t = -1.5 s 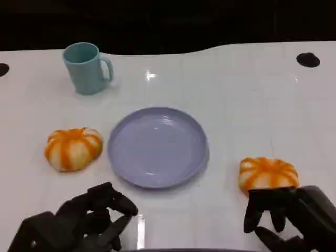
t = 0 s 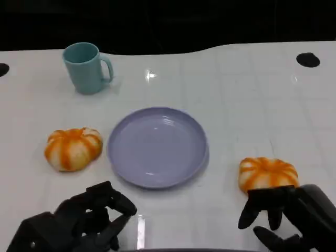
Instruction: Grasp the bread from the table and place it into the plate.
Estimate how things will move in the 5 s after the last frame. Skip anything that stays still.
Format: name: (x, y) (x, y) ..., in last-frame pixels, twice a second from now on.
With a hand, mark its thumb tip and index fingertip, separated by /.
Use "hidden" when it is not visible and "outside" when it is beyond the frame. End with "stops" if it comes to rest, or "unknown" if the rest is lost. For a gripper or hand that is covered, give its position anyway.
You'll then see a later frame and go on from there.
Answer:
orange-striped bread bun: (268, 182) (268, 182) (268, 182) (268, 182) (268, 182) (265, 174) (266, 168) (236, 154) (206, 140) (181, 134) (167, 149)
left robot hand: (129, 215)/(135, 213) (128, 213)/(135, 211) (128, 212)/(135, 210) (129, 211)/(136, 209) (132, 210)/(139, 208) (133, 211)/(140, 209) (137, 213)/(144, 210) stops
right robot hand: (254, 228)/(240, 227) (260, 224)/(242, 196) (266, 219)/(244, 166) (265, 214)/(243, 157) (258, 211)/(240, 163) (249, 195)/(237, 157) (251, 190)/(241, 167) (221, 175)/(212, 154) (192, 161)/(184, 141) (167, 155)/(159, 135) (159, 163)/(145, 127)

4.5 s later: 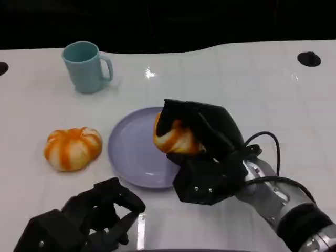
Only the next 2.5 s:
orange-striped bread bun: (181, 134) (167, 149) (161, 154) stops
right robot hand: (167, 155)/(159, 135) (159, 163)/(145, 127) (161, 169)/(143, 124) (186, 181)/(167, 138) (221, 193)/(203, 168) (248, 208)/(233, 207)

